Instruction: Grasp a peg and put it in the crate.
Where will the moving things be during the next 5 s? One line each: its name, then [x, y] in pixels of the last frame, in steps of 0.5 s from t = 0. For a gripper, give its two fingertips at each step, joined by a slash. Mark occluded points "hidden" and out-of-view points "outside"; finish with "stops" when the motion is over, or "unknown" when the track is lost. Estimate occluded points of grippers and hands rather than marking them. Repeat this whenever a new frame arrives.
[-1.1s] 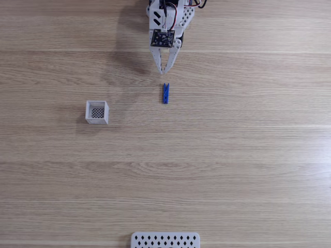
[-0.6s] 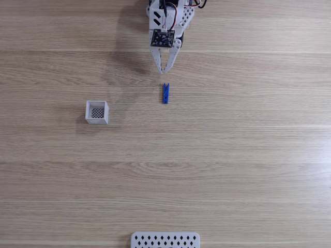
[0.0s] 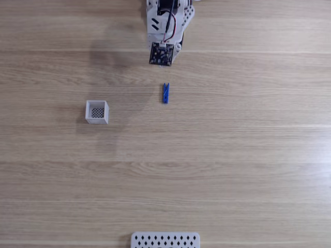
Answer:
blue clothes peg: [165, 93] hidden hidden hidden hidden [145, 123] [92, 117] [85, 112] [89, 111] [90, 112] [92, 113]
gripper: [162, 68]/[162, 68] [164, 82]/[171, 83] [163, 90]/[176, 91] [164, 89]/[176, 91] [162, 94]/[164, 94] [150, 121]/[154, 122] [90, 118]/[93, 119] [82, 113]/[85, 114] [86, 113]/[91, 116] [86, 110]/[89, 112] [119, 112]/[119, 112]

